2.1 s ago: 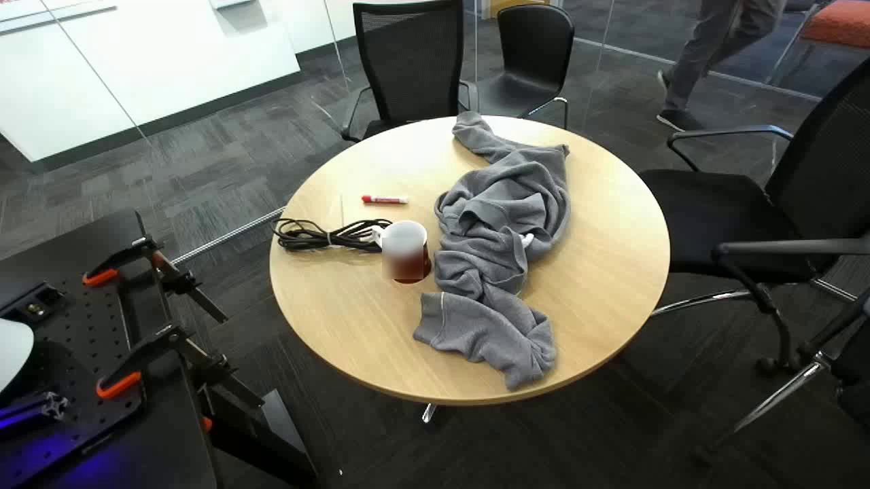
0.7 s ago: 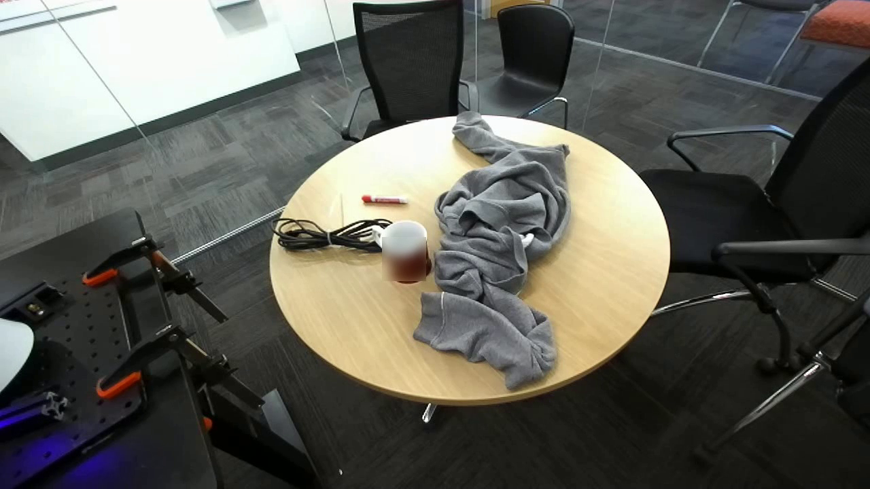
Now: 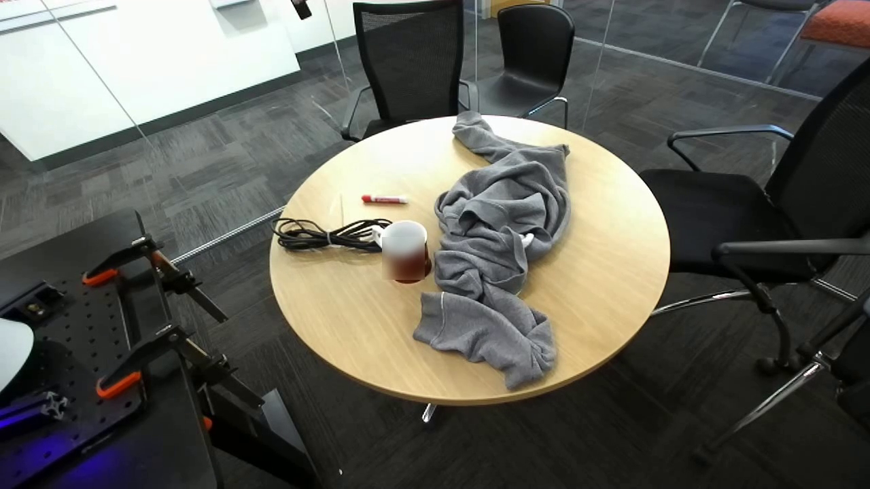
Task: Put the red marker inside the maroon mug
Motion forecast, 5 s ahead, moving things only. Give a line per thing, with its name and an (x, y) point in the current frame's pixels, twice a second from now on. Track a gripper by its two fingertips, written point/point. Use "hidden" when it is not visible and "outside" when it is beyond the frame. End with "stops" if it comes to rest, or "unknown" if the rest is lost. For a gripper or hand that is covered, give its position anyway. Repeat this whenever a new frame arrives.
gripper: (308, 16)/(303, 1) (341, 74)/(339, 53) (348, 135)/(351, 112) (346, 154)/(351, 132) (347, 156)/(352, 133) (357, 165)/(363, 142) (364, 179)/(371, 156) (371, 193)/(380, 170) (382, 200)/(389, 177) (384, 203)/(391, 180) (387, 204)/(391, 190)

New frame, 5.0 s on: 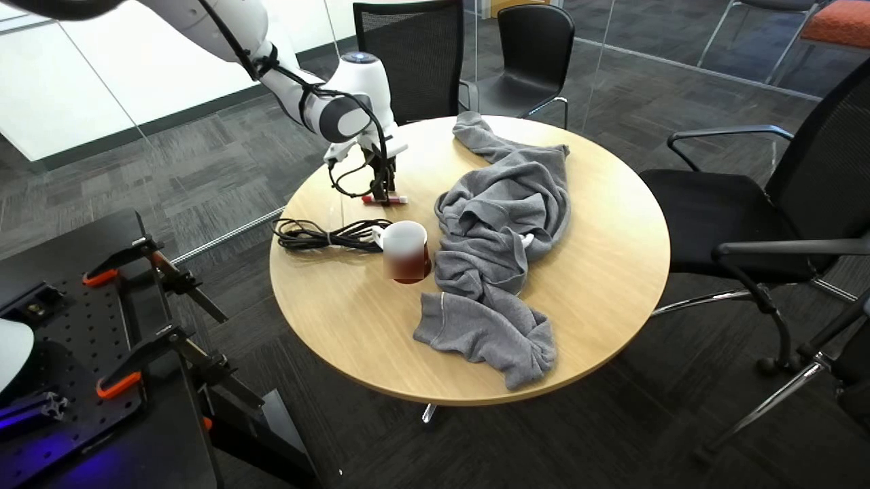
red marker: (385, 200) (385, 191) (376, 175) (362, 155) (347, 138) (343, 138) (344, 139) (354, 141) (365, 143) (374, 149) (374, 164)
gripper: (387, 204)/(391, 190) (389, 197)/(391, 193) (382, 178)/(383, 173) (367, 157)/(366, 153) (355, 141)/(353, 138) (353, 142)/(348, 140) (352, 143)/(347, 140) (360, 142)/(359, 138) (369, 144)/(372, 141) (378, 152)/(385, 149) (374, 169)/(383, 166)

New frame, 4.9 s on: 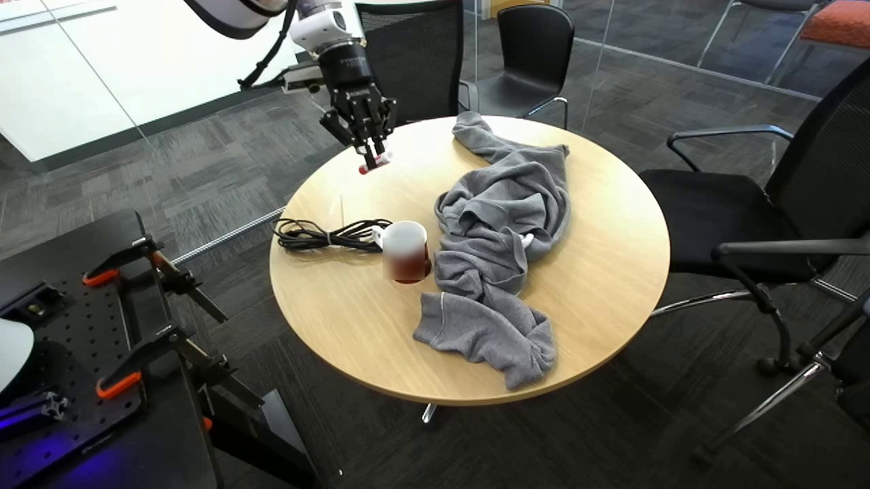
red marker: (375, 163) (370, 171) (377, 176) (387, 179) (385, 193) (390, 202) (395, 211) (398, 231) (399, 245) stops
gripper: (375, 167)/(384, 164) (367, 177)/(378, 175) (373, 180)/(384, 177) (384, 183)/(394, 180) (382, 197)/(392, 194) (385, 210)/(395, 206) (391, 218)/(400, 214) (392, 223)/(408, 217) (380, 218)/(420, 205) (375, 197)/(421, 180) (365, 152)/(417, 130)

